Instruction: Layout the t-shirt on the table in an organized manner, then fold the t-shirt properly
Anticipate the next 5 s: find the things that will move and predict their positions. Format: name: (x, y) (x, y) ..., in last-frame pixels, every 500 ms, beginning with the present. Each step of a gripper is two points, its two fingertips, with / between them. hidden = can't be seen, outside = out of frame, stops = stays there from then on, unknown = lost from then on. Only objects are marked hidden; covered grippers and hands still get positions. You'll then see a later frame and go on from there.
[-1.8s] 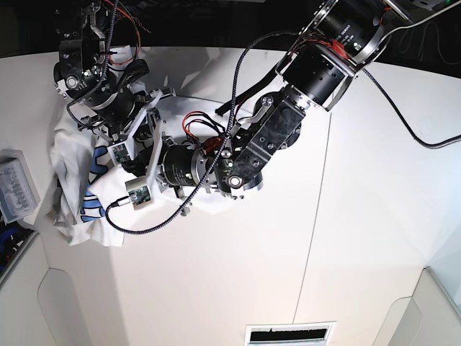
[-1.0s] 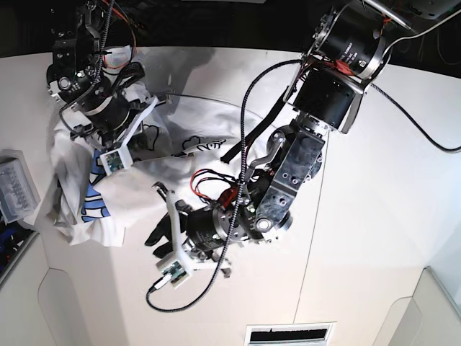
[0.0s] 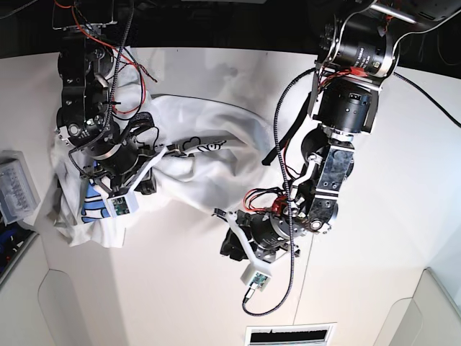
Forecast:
white printed t-shirt: (148, 155) (148, 155) (148, 155) (148, 156) (147, 156) (146, 156) (146, 162) (165, 179) (181, 193) (185, 200) (185, 199)
robot's left gripper: (233, 265)/(222, 260) (231, 249)/(220, 244) (193, 244)/(183, 239) (178, 232)/(164, 225) (164, 216)/(151, 210) (151, 212)/(149, 211) (144, 232)/(142, 231) (205, 268)/(203, 266) (254, 316)/(252, 315) (320, 332)/(309, 327) (330, 315)/(315, 310)
robot's right gripper: (150, 203)/(150, 203) (153, 177)/(153, 177) (160, 152)/(160, 152) stops

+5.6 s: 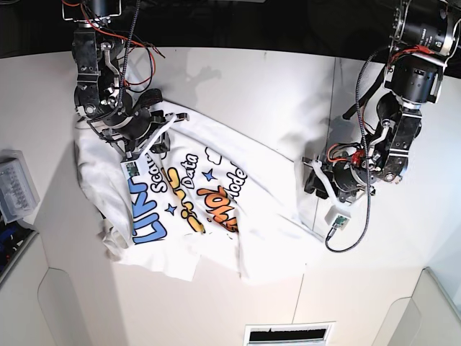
white printed t-shirt: (186, 198) (185, 199) (183, 200) (178, 202) (175, 204) (174, 204) (174, 204) (174, 204) (174, 204) (178, 203) (188, 201)
robot's left gripper: (318, 203)/(305, 197) (294, 184)/(282, 181) (278, 198)/(277, 198) (225, 236)/(224, 235) (131, 222)/(123, 213) (200, 249)/(187, 236) (185, 202)/(173, 190) (187, 190)/(177, 175) (209, 209)/(198, 195) (227, 240)/(226, 239) (310, 248)/(309, 247)

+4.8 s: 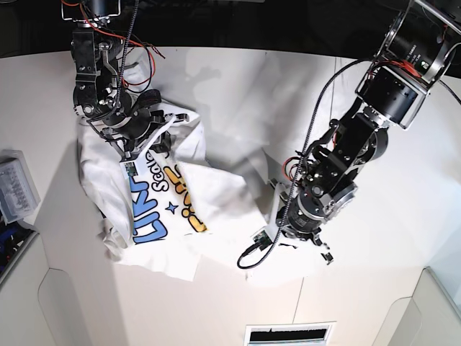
white printed t-shirt: (180, 203) (200, 197) (201, 196) (203, 195) (202, 196) (200, 200) stops
robot's left gripper: (274, 250)/(274, 249) (347, 248)/(347, 247) (388, 264)/(379, 258) (342, 197)/(333, 191) (293, 217)/(283, 212) (267, 241)/(257, 236) (299, 221)/(286, 211) (307, 223)/(294, 212) (312, 214)/(299, 204) (296, 228)/(282, 218) (295, 225)/(294, 224)

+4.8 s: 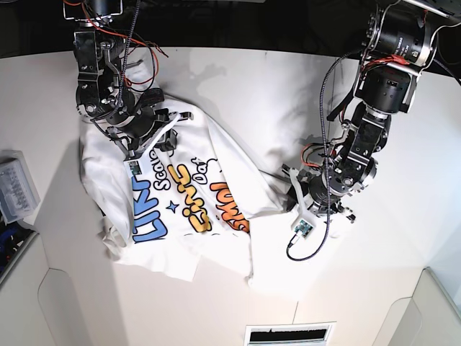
white printed t-shirt: (198, 202) (202, 198) (205, 195) (209, 193) (213, 190) (217, 187) (219, 185) (218, 185) (220, 186) (223, 189) (225, 192)
robot's left gripper: (301, 228)/(288, 219) (327, 237)/(326, 237) (350, 186)/(349, 185) (362, 154)/(361, 153) (378, 167)/(377, 165) (396, 169)/(386, 158) (391, 175)/(381, 165) (341, 199)/(341, 198) (329, 169)/(329, 169) (342, 161)/(342, 161) (364, 163)/(363, 163)
robot's right gripper: (165, 154)/(165, 154) (165, 154)/(165, 154) (165, 154)/(165, 154) (165, 154)/(165, 154) (165, 156)/(165, 156) (165, 156)/(165, 156) (160, 219)/(139, 223) (97, 225)/(96, 225) (91, 196)/(91, 196) (87, 178)/(86, 178) (56, 219)/(55, 219)

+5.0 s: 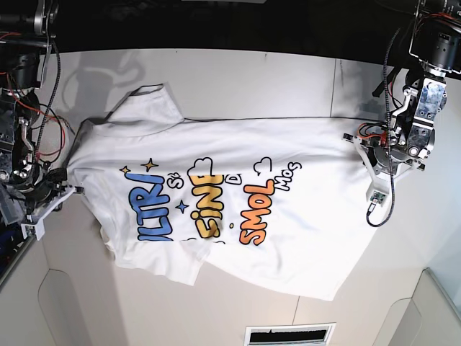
white printed t-shirt: (225, 192) (225, 192) (225, 192) (225, 191) (225, 190) (225, 190) (226, 186) (227, 183) (227, 180) stops
robot's left gripper: (364, 163)/(363, 163) (349, 218)/(349, 218) (346, 231)/(346, 231) (335, 226)/(334, 226) (336, 225)/(335, 225) (335, 225)/(334, 225) (247, 239)/(247, 239) (152, 176)/(151, 176) (161, 161)/(161, 161) stops
robot's right gripper: (56, 219)/(55, 219) (77, 230)/(77, 230) (95, 139)/(94, 139) (125, 112)/(107, 113) (113, 114)/(102, 106) (118, 125)/(117, 124) (111, 105)/(110, 104) (102, 112)/(101, 112) (106, 100)/(105, 100) (95, 94)/(94, 94) (106, 85)/(84, 85)

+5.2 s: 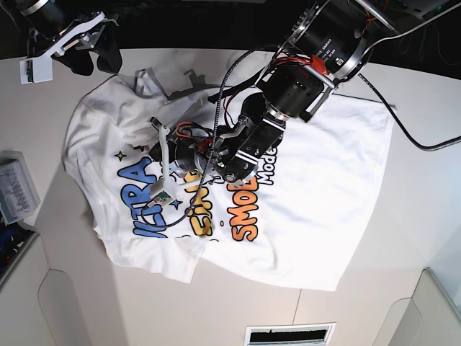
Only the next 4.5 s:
robot's right gripper: (108, 83)/(85, 83) (108, 98)/(108, 98) (146, 101)/(129, 99) (146, 100)/(134, 99) (142, 93)/(142, 93) (141, 76)/(140, 76) (143, 46)/(143, 46) (95, 70)/(95, 70) (68, 79)/(68, 79) (90, 103)/(90, 103)

